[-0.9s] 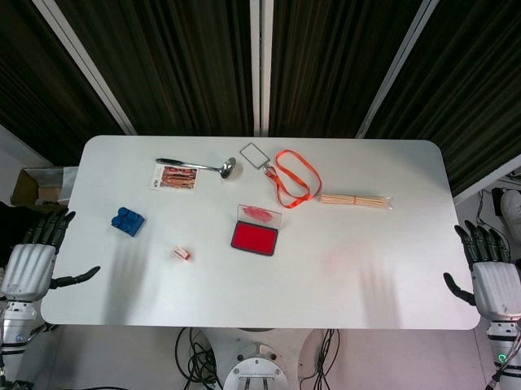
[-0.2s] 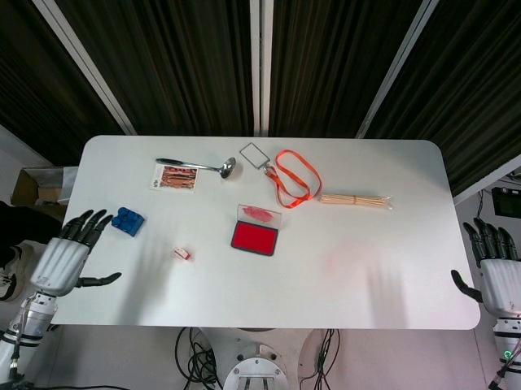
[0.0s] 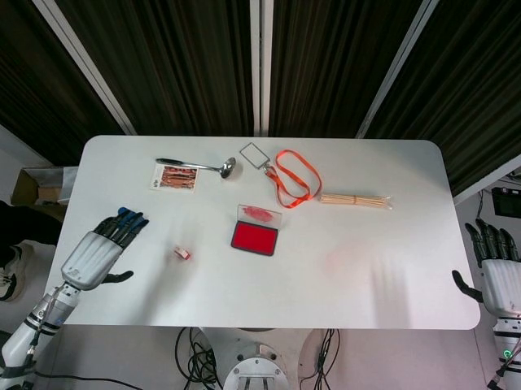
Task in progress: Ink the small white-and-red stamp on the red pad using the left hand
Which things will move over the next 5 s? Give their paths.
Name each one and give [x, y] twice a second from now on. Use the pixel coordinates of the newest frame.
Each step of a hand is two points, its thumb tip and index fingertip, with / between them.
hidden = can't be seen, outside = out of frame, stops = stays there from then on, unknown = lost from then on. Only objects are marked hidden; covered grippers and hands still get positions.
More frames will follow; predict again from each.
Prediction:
small white-and-red stamp: [182, 253] [182, 253] [182, 253] [182, 253] [182, 253] [182, 253] [182, 254] [183, 254] [190, 248] [222, 233] [245, 234]
left robot hand: [133, 273]/[148, 220] [139, 266]/[164, 227] [157, 265]/[181, 232] [170, 263]/[190, 240] [175, 260]/[189, 243] [177, 258]/[188, 245] [179, 258]/[186, 247] [180, 258]/[185, 248] [188, 252]/[192, 243] [222, 238]/[226, 229] [244, 239]/[250, 230]
right robot hand: [453, 271]/[466, 223] [454, 274]/[466, 227] [455, 275]/[466, 227] [455, 274]/[466, 227] [459, 274]/[471, 227] [459, 275]/[471, 227] [460, 275]/[471, 228] [460, 275]/[471, 228] [461, 274]/[472, 228] stops

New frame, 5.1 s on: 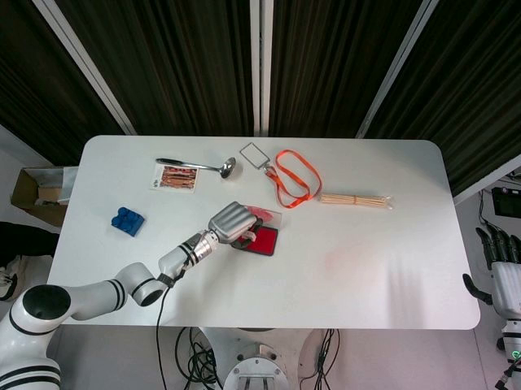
small white-and-red stamp: [249, 235] [253, 236] [253, 236] [249, 231] [205, 240] [184, 249] [180, 251] stops
left robot hand: [248, 241]/[254, 232] [253, 241]/[257, 232] [253, 241]/[257, 232] [250, 237]/[253, 227] [207, 245]/[210, 235] [185, 254]/[188, 244] [181, 256]/[183, 246] [181, 255]/[185, 245] [180, 252]/[187, 244] [178, 252]/[185, 243] [174, 253]/[181, 245]

